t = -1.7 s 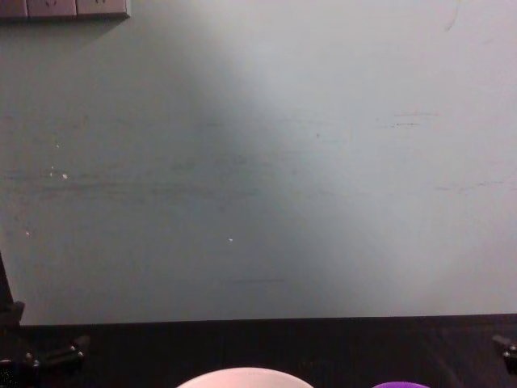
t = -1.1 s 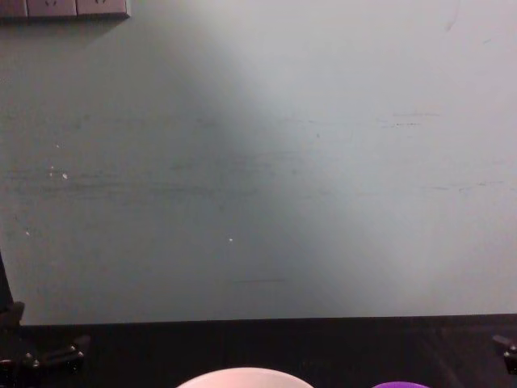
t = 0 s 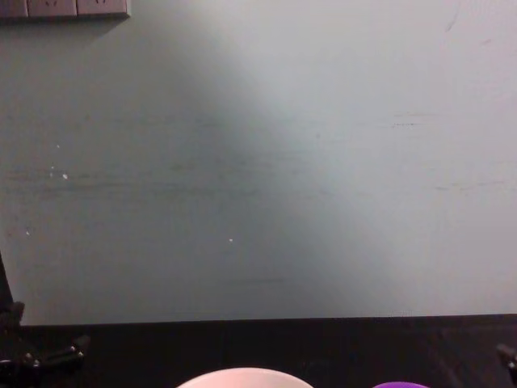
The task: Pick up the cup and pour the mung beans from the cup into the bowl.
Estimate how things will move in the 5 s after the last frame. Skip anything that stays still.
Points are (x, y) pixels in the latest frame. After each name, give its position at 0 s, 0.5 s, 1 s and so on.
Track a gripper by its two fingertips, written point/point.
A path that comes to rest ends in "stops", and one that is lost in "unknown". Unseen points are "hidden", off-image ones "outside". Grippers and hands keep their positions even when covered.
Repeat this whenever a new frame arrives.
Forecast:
purple plastic cup: (402, 386) (402, 386) (402, 386) (402, 386) (402, 386) (402, 386) (402, 386) (405, 382) (405, 359) (398, 330) (394, 320)
right gripper: (500, 352)/(515, 325) outside outside outside outside outside outside outside (367, 347)/(420, 325) (361, 329)/(413, 308) (357, 317)/(409, 297)

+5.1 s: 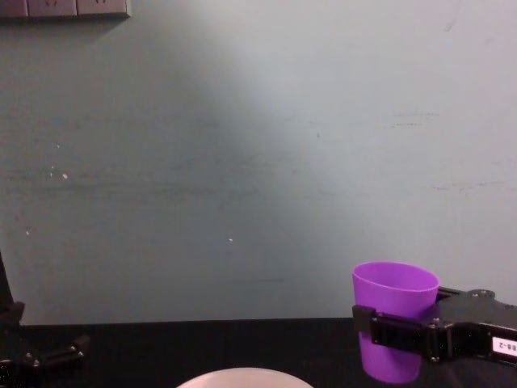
purple plastic cup: (394, 320) (395, 320) (395, 320) (395, 320) (395, 320) (395, 320) (395, 320) (395, 320) (395, 320) (383, 324) (359, 330)
right gripper: (357, 317)/(409, 297) (358, 317)/(410, 297) (358, 317)/(410, 297) (358, 317)/(410, 297) (358, 317)/(410, 297) (358, 317)/(410, 297) (358, 317)/(410, 297) (358, 317)/(410, 297) (358, 317)/(410, 297) (346, 326)/(397, 297) (325, 342)/(372, 297)

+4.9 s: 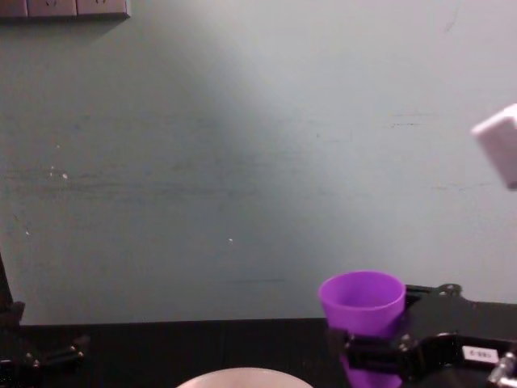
purple plastic cup: (366, 330) (332, 330) (304, 330) (286, 333) (276, 338) (271, 344) (265, 348) stops
mung beans: hidden hidden hidden (298, 343) hidden hidden (268, 365) (257, 373) (254, 374) stops
right gripper: (330, 339)/(380, 297) (306, 355)/(341, 293) (283, 368)/(308, 292) (268, 374)/(285, 295) (263, 380)/(269, 300) (263, 386)/(258, 305) (268, 386)/(246, 314) (273, 386)/(242, 313) (274, 386)/(240, 313) stops

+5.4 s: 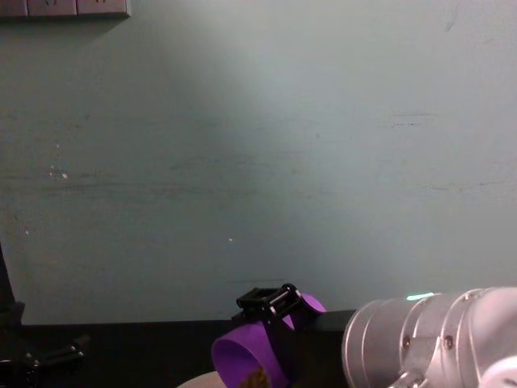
purple plastic cup: (264, 344) (264, 338) (264, 333) (281, 318) (324, 292) (360, 325) (385, 355) (390, 371) (389, 375) (385, 379) (385, 380)
right gripper: (279, 386)/(237, 318) (279, 381)/(236, 309) (278, 375)/(236, 299) (284, 358)/(263, 283) (300, 322)/(332, 260) (329, 340)/(372, 299) (350, 363)/(400, 337) (353, 382)/(404, 361) (351, 386)/(404, 366) (346, 378)/(403, 359) (350, 327)/(408, 306)

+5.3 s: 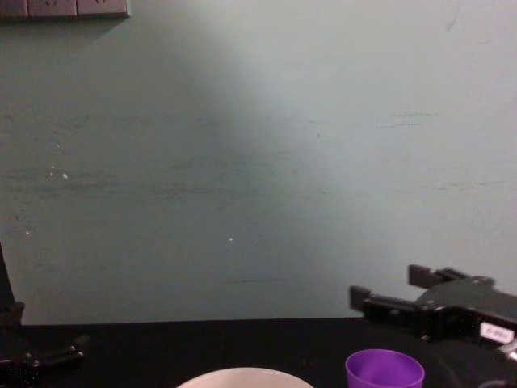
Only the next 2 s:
right gripper: (353, 297)/(412, 275) (439, 320)/(500, 298) (467, 343)/(515, 318) stops

